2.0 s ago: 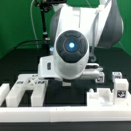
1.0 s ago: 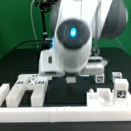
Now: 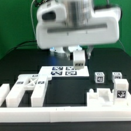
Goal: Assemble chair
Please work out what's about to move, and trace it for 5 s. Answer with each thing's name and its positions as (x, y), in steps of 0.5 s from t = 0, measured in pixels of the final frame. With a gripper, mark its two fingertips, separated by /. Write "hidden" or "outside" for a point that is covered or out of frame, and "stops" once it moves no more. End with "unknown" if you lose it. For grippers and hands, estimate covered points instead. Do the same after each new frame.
white chair leg: (79, 60) (80, 63) (87, 74) (92, 77) (95, 78) (94, 85) (96, 87) (95, 88) (93, 89) stops
gripper: (73, 57)/(84, 56) (75, 59)/(86, 58) (85, 69)/(96, 69) (85, 74)/(96, 74) (88, 73)/(100, 73) (88, 79)/(99, 79) (91, 82)/(103, 82) (91, 84)/(102, 84) (88, 85)/(104, 85) (83, 85)/(109, 85) (80, 79)/(107, 78)

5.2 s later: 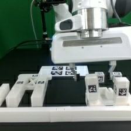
white chair leg: (92, 89) (94, 89) (95, 88) (95, 89) (96, 89) (96, 89) (96, 89) (96, 89) (97, 90) (98, 90) (96, 91)
white chair leg: (122, 91) (122, 91) (122, 91) (123, 92) (123, 93) (123, 93) (123, 92) (122, 91) (123, 92) stops
gripper: (81, 80)/(107, 79) (84, 84)/(109, 82) (90, 83)/(101, 84) (91, 83)/(98, 86) (93, 83)/(96, 87) (91, 83)/(112, 86) (85, 85)/(111, 84) (89, 85)/(105, 85) (90, 85)/(100, 87) (92, 86)/(94, 89) (92, 84)/(101, 90)

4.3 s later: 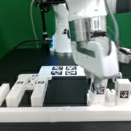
white chair leg: (98, 90) (97, 91) (96, 91) (96, 91) (94, 91) (94, 91) (96, 91) (96, 91) (96, 92) stops
gripper: (92, 86)/(96, 89) (93, 85)/(94, 90) (87, 85)/(103, 88) (87, 86)/(110, 89) (93, 86)/(101, 89) (95, 86)/(97, 89) (90, 85)/(103, 88) (84, 86)/(107, 88) (87, 86)/(105, 86) (92, 85)/(102, 87) (97, 85)/(100, 89)

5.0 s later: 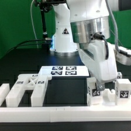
white chair leg: (95, 92) (95, 92) (95, 92) (93, 93) (88, 93) (91, 92) (94, 92) (96, 93) stops
white chair seat: (108, 100) (107, 100) (106, 100) (106, 100) (102, 100) (105, 99) (107, 99) stops
white chair leg: (123, 93) (122, 93) (122, 93) (121, 93) (117, 93) (120, 91) (122, 92) (123, 93) stops
gripper: (97, 85)/(100, 89) (92, 86)/(102, 89) (84, 87)/(109, 88) (74, 90)/(99, 87) (81, 89)/(92, 88) (88, 87)/(97, 89) (96, 86)/(98, 91) (91, 86)/(104, 91) (85, 87)/(108, 90) (85, 88)/(104, 89) (90, 87)/(98, 90)

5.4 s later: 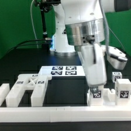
gripper: (94, 87)/(95, 91) (94, 85)/(95, 93) (87, 86)/(104, 92) (82, 91)/(108, 91) (90, 90)/(100, 91) (91, 88)/(96, 92) (94, 88)/(94, 93) (93, 87)/(93, 94) (92, 69)/(94, 76) stops

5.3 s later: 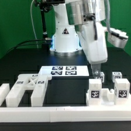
white chair leg: (95, 93) (95, 93) (95, 93) (95, 93) (95, 93) (95, 93) (95, 93) (96, 93) (96, 93) (88, 88) (74, 72)
white chair seat: (107, 100) (107, 100) (107, 100) (107, 100) (107, 100) (107, 100) (107, 100) (108, 100) (108, 99) (99, 96) (87, 79)
white chair leg: (122, 93) (122, 93) (122, 93) (122, 93) (122, 93) (122, 93) (122, 93) (123, 92) (123, 92) (114, 88) (100, 71)
gripper: (91, 66)/(97, 74) (94, 59)/(109, 64) (88, 63)/(110, 64) (72, 81)/(96, 79) (70, 85)/(95, 82) (79, 103)/(102, 102) (83, 104)/(102, 103) (88, 104)/(90, 104) (88, 104)/(89, 104) (87, 103)/(88, 103) (66, 79)/(67, 79)

